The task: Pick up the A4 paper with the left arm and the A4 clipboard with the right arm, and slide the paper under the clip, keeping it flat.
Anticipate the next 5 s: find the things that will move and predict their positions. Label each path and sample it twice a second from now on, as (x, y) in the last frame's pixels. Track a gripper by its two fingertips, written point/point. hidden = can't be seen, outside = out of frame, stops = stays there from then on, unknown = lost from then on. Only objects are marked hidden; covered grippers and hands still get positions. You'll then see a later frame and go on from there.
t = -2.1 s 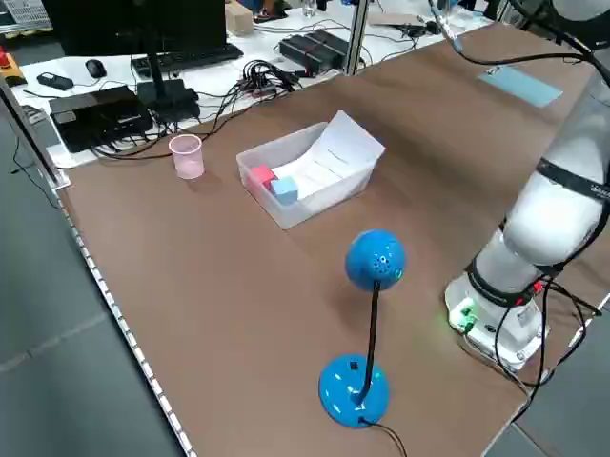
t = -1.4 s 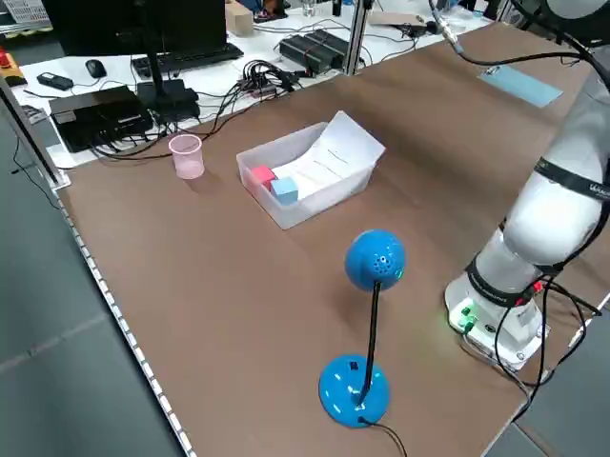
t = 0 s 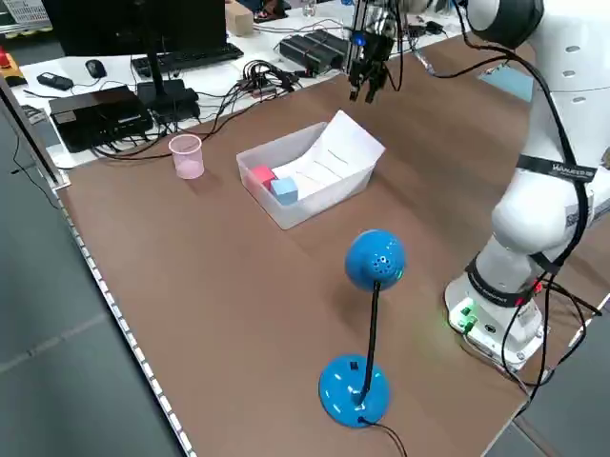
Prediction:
white A4 paper sheet: (327, 159) (327, 159) (327, 159) (327, 159) (327, 159) (327, 159) (330, 143) (332, 128) (345, 108) (361, 87) (375, 74)
robot's left gripper: (368, 102)/(353, 100) (366, 128)/(352, 124) (363, 137)/(353, 133) (359, 139)/(353, 137) (357, 140)/(354, 139) (357, 139)/(356, 139) (356, 131)/(356, 131) (354, 103)/(354, 103) (364, 72)/(364, 71) (376, 49)/(376, 48) (385, 37)/(385, 37)
robot's right gripper: (526, 15)/(506, 10) (512, 45)/(494, 38) (506, 59)/(489, 53) (502, 67)/(486, 61) (501, 72)/(486, 66) (500, 73)/(485, 68) (499, 73)/(485, 68) (497, 73)/(486, 69) stops

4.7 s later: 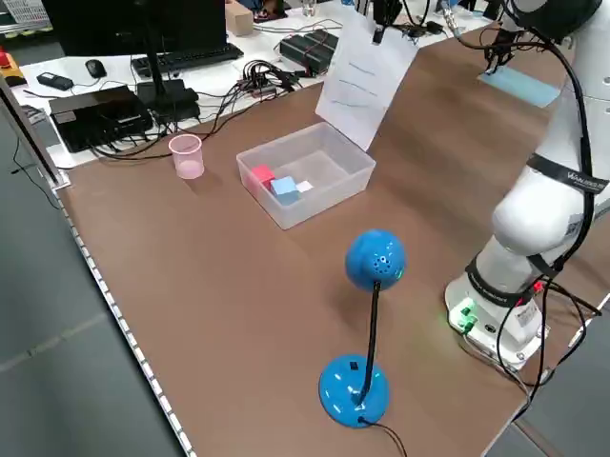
white A4 paper sheet: (367, 78) (381, 71) (395, 63) (395, 57) (385, 52) (383, 55) (383, 60) (382, 62) (381, 64) (388, 59) (397, 51)
light blue clipboard: (519, 86) (513, 75) (506, 64) (491, 66) (471, 77) (459, 94) (450, 113) (441, 120) (433, 126) stops
robot's left gripper: (378, 42)/(378, 42) (392, 34)/(392, 34) (411, 30)/(411, 30) (406, 17)/(406, 17) (393, 13)/(393, 13) (393, 18)/(393, 19) (392, 21)/(392, 21) (391, 22)/(391, 22) (389, 25)/(389, 25) (385, 24)/(385, 24) (395, 18)/(395, 18)
robot's right gripper: (493, 72)/(488, 70) (494, 62)/(488, 61) (484, 46)/(478, 44) (469, 42)/(463, 40) (449, 53)/(444, 51) (433, 71)/(428, 68) (427, 89)/(421, 86) (419, 105)/(414, 101) (414, 109)/(410, 106) (422, 93)/(408, 81) (456, 40)/(437, 31)

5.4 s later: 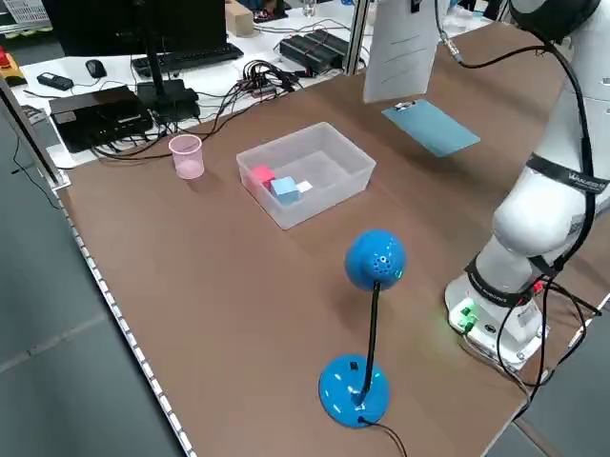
white A4 paper sheet: (404, 45) (430, 61) (456, 77) (450, 79) (444, 80) (448, 88) (450, 91) (444, 88) (434, 84) (428, 80) (426, 79)
robot's left gripper: (414, 9)/(415, 9) (442, 24)/(442, 24) (466, 41)/(467, 41) (470, 39)/(470, 40) (458, 47)/(458, 47) (467, 55)/(467, 55) (472, 54)/(472, 55) (464, 52)/(464, 52) (452, 52)/(452, 52) (449, 48)/(449, 48) (445, 46)/(445, 46)
robot's right gripper: (490, 3)/outside outside outside outside outside stops

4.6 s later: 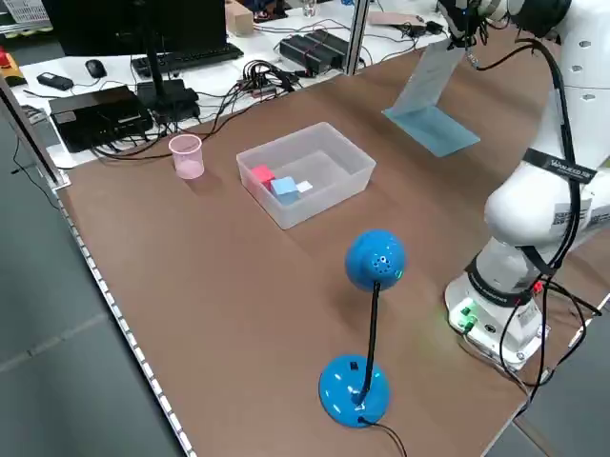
white A4 paper sheet: (427, 79) (425, 80) (425, 81) (430, 87) (435, 93) (435, 97) (435, 101) (435, 104) (435, 106) (435, 108) (435, 111)
robot's left gripper: (449, 47)/(450, 47) (444, 47)/(444, 48) (448, 50)/(448, 50) (452, 62)/(452, 63) (453, 70)/(454, 71) (455, 75)/(456, 76) (455, 81)/(455, 81) (454, 84)/(454, 84) (455, 90)/(455, 90) (455, 90)/(455, 90) (451, 88)/(459, 96)

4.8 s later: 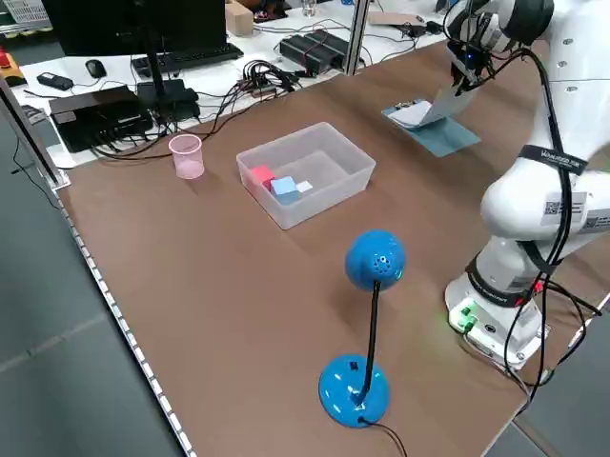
white A4 paper sheet: (436, 109) (435, 114) (434, 118) (435, 126) stops
robot's left gripper: (452, 90)/(457, 95) (449, 84)/(463, 99) (450, 82)/(465, 99) (454, 80)/(469, 98) (451, 63)/(465, 82) (440, 37)/(452, 57) (416, 27)/(428, 45) (403, 16)/(401, 29) (394, 10)/(375, 16) outside/(353, 1) (379, 1)/(352, 7)

